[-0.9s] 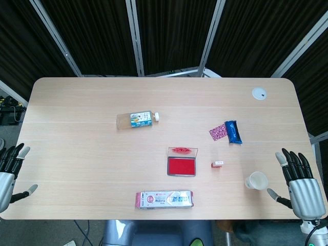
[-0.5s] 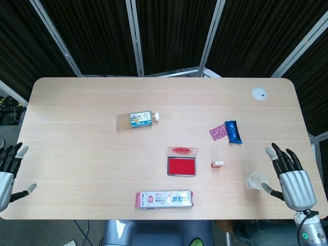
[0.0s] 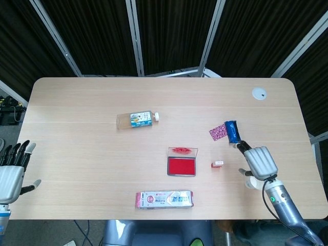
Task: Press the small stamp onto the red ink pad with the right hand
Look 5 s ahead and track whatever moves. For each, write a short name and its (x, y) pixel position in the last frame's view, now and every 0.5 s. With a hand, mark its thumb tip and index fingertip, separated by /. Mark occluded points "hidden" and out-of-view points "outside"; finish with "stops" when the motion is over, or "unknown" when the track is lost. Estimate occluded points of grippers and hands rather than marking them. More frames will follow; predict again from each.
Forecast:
small white and red stamp: (217, 164) (217, 164) (217, 164) (217, 164) (217, 164) (210, 162) (190, 164) (185, 166) (185, 167) (186, 166) (194, 163)
right robot hand: (240, 170)/(234, 146) (227, 170)/(222, 152) (219, 169)/(215, 157) (217, 168)/(214, 160) (218, 166)/(215, 161) (212, 164)/(209, 158) (191, 167)/(187, 160) (184, 168)/(179, 162) (184, 169)/(179, 163) (184, 168)/(181, 162) (193, 165)/(190, 159)

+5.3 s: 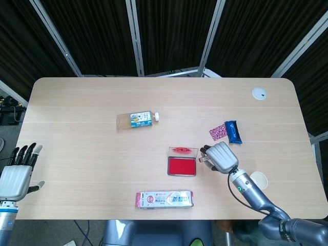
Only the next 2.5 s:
small white and red stamp: (205, 159) (220, 160) stops
right robot hand: (206, 161)/(202, 155) (219, 162)/(217, 156) (221, 163)/(218, 157) (223, 166)/(219, 157) (226, 166)/(220, 148) (256, 178)/(257, 146)

